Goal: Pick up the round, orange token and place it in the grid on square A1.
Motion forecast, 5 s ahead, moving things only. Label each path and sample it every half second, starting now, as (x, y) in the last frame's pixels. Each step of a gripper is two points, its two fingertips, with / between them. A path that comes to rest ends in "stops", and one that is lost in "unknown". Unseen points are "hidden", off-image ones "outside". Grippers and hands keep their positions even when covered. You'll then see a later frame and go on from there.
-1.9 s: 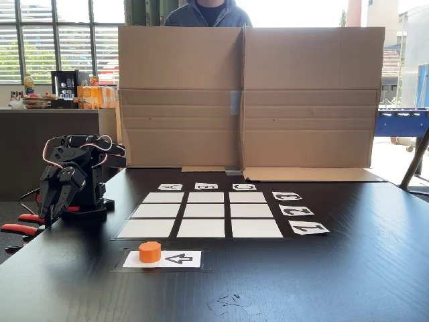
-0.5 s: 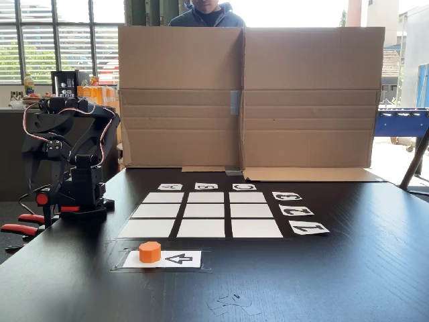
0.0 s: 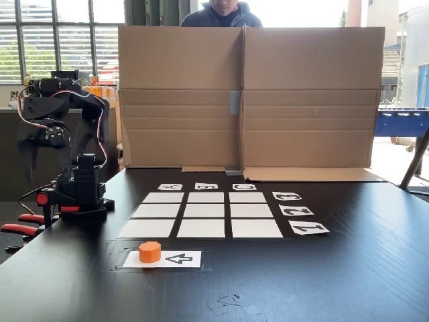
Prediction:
orange token: (150, 252) (150, 252) (150, 252) (150, 252) (150, 252) (150, 252) (150, 252) (150, 252) (149, 253) (145, 236) (139, 211)
black robot gripper: (31, 180)/(68, 182) (53, 191)/(99, 186) (87, 214)/(131, 205) (113, 235)/(156, 223) (126, 249)/(167, 236) (134, 256)/(174, 241) (133, 260)/(174, 246) (136, 260)/(166, 251) (137, 260)/(162, 254) (132, 243)/(158, 238) (126, 217)/(153, 212)

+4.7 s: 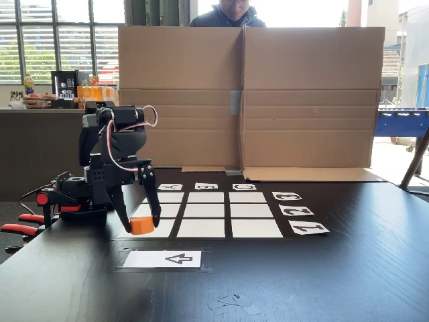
orange token: (142, 225) (137, 201) (132, 177) (135, 189) (135, 203) (138, 213) (140, 221) (143, 223) stops
black robot gripper: (129, 232)/(156, 227) (124, 207)/(150, 202) (120, 183)/(144, 177) (125, 195)/(145, 188) (126, 209)/(145, 203) (128, 219)/(148, 213) (131, 227)/(150, 221) (134, 229)/(153, 223) (135, 229)/(156, 223) (135, 229)/(163, 219) (134, 230)/(165, 218)

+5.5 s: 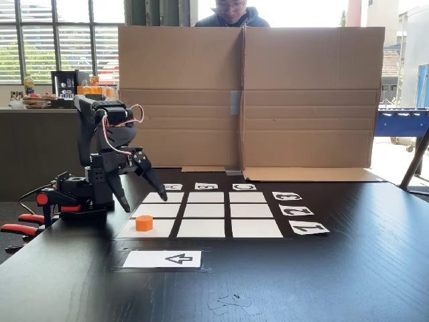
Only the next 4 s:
black robot gripper: (128, 213)/(166, 201) (94, 163)/(135, 154) (62, 126)/(95, 121) (55, 159)/(75, 157) (55, 198)/(73, 196) (50, 215)/(65, 213) (47, 227)/(57, 222) stops

